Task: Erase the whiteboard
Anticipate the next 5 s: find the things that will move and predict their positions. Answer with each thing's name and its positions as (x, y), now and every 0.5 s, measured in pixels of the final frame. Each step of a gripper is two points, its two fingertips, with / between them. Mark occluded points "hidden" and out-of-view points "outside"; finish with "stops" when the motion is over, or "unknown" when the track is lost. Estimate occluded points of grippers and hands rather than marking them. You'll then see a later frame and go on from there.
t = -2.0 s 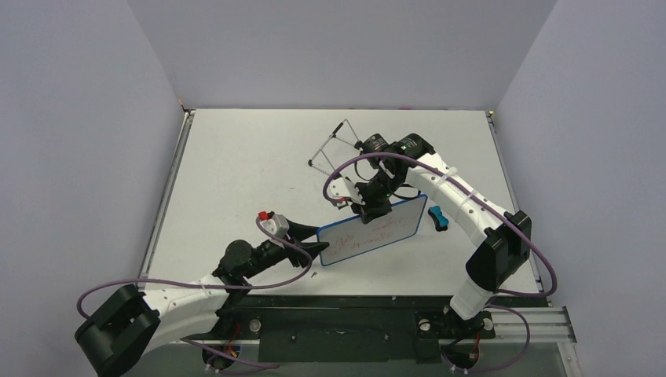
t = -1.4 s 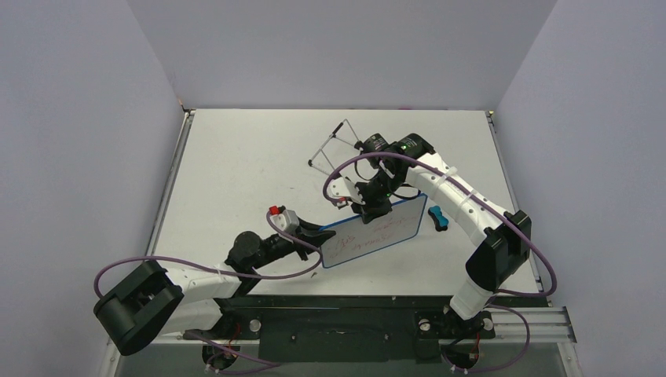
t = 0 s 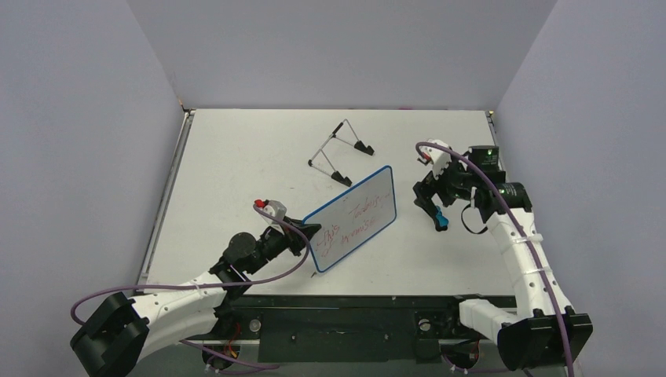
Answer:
blue eraser: (438, 218) (438, 218) (438, 217) (429, 215) (361, 224) (344, 233) (346, 228) (347, 231) (347, 236) stops
robot's left gripper: (318, 222)/(320, 223) (316, 221)/(317, 222) (316, 222)/(317, 223) (317, 223)/(318, 224) (328, 218)/(329, 218) stops
robot's right gripper: (415, 201)/(434, 177) (436, 211)/(454, 205) (434, 220)/(446, 216) (421, 215)/(424, 212) (356, 232)/(357, 227) (345, 229)/(346, 223) (341, 226)/(342, 221) (342, 231)/(343, 226) (344, 245)/(343, 239) (339, 244)/(338, 238) (342, 240)/(342, 234)

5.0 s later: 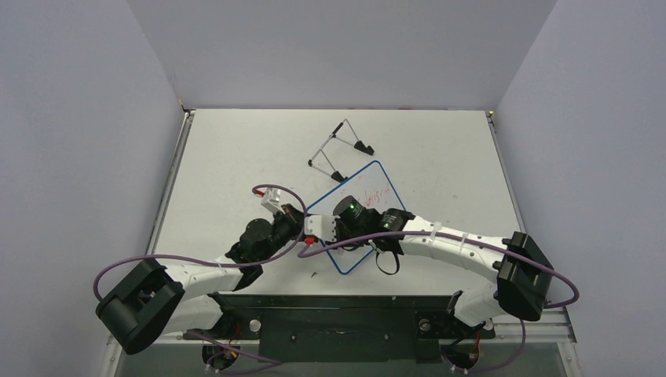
blue eraser: (349, 241) (347, 245) (347, 246) (350, 240) (347, 235) (339, 235) (345, 222) (346, 231) (344, 242) (346, 239) (350, 235)
robot's right gripper: (343, 235)/(343, 229) (343, 241)/(343, 235) (341, 244)/(341, 238) (343, 240)/(343, 235) (346, 227)/(347, 221) (332, 235)/(332, 229) (348, 216)/(350, 211) (342, 236)/(342, 230) (347, 235)/(347, 229) (347, 236)/(347, 230) (352, 233)/(353, 227)

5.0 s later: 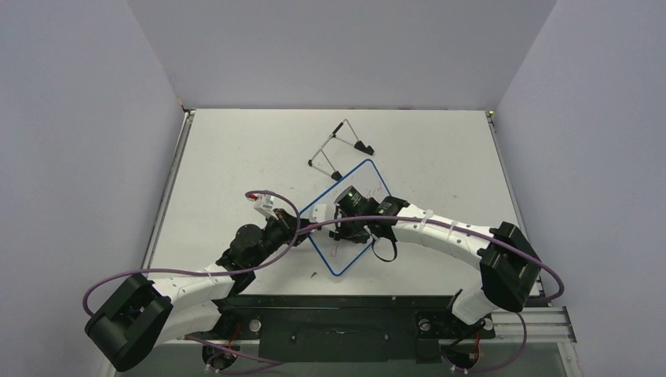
blue eraser: (350, 235) (361, 216) (365, 212) (368, 212) (369, 213) (369, 215) (369, 223) stops
robot's right gripper: (351, 235)/(351, 229) (366, 208)/(369, 203) (361, 214)/(364, 209) (356, 225)/(357, 220) (365, 222)/(366, 216) (372, 216)/(373, 211) (370, 225)/(370, 220) (372, 222)/(373, 216) (372, 228)/(372, 223) (378, 217)/(379, 212) (381, 216)/(383, 211)

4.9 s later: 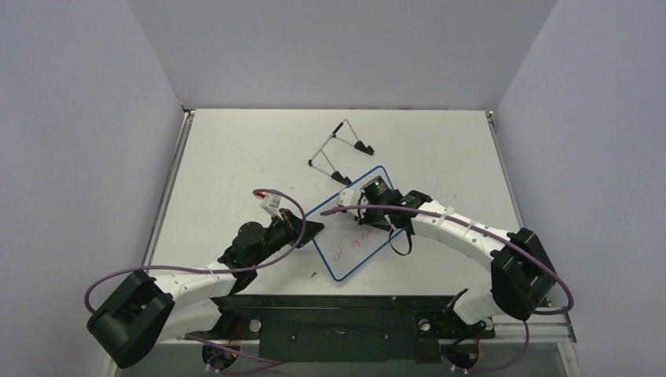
blue eraser: (374, 222) (373, 227) (375, 222) (378, 220) (376, 221) (376, 219) (384, 211) (384, 211) (381, 213) (382, 213) (392, 206)
robot's right gripper: (379, 220)/(380, 215) (376, 227)/(377, 221) (376, 223)/(378, 218) (378, 222)/(379, 217) (375, 224)/(376, 218) (379, 217)/(381, 211) (386, 206)/(388, 201) (384, 207)/(386, 202) (378, 213)/(380, 208) (379, 214)/(382, 209) (390, 208)/(393, 203)

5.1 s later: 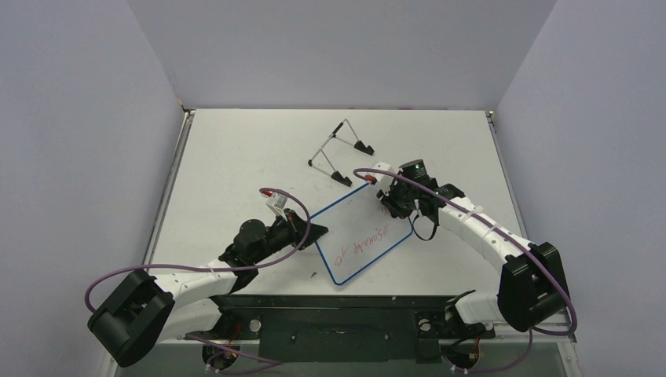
blue eraser: (393, 205) (384, 219) (381, 224) (376, 234) (385, 220) (381, 223) (382, 223) (379, 222) (385, 213) (382, 215) (378, 217)
robot's right gripper: (390, 208)/(393, 203) (379, 224)/(381, 219) (380, 225)/(381, 220) (377, 233)/(378, 228) (388, 219)/(391, 214) (388, 219)/(390, 214) (379, 226)/(381, 221) (376, 225)/(378, 220) (385, 212)/(388, 208) (392, 205)/(396, 200) (387, 208)/(390, 204)

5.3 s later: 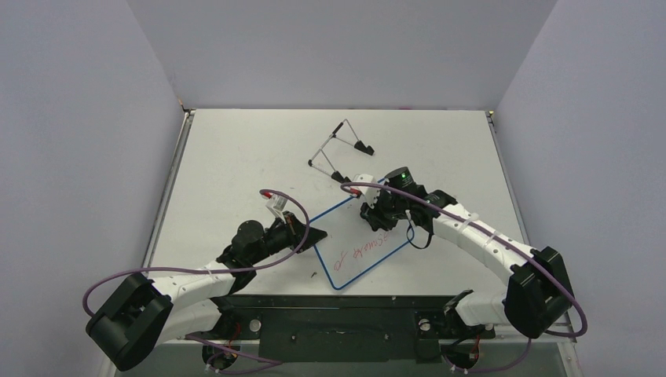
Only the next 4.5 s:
blue-framed whiteboard: (362, 232) (359, 233) (356, 233) (352, 230) (350, 228) (349, 225) (348, 223) stops
blue eraser: (376, 219) (373, 205) (367, 203) (372, 203) (376, 199) (370, 200) (367, 200) (376, 195) (366, 202) (348, 208)
robot's left gripper: (325, 231)/(326, 232) (325, 230)/(325, 231) (320, 233)/(321, 233) (318, 232)/(319, 232) stops
robot's right gripper: (370, 221)/(372, 216) (347, 216)/(349, 211) (375, 196)/(379, 192) (356, 217)/(358, 212) (375, 210)/(378, 206) (385, 200)/(390, 198) (356, 206)/(360, 204) (381, 196)/(385, 195) (358, 206)/(362, 205) (365, 194)/(369, 193)

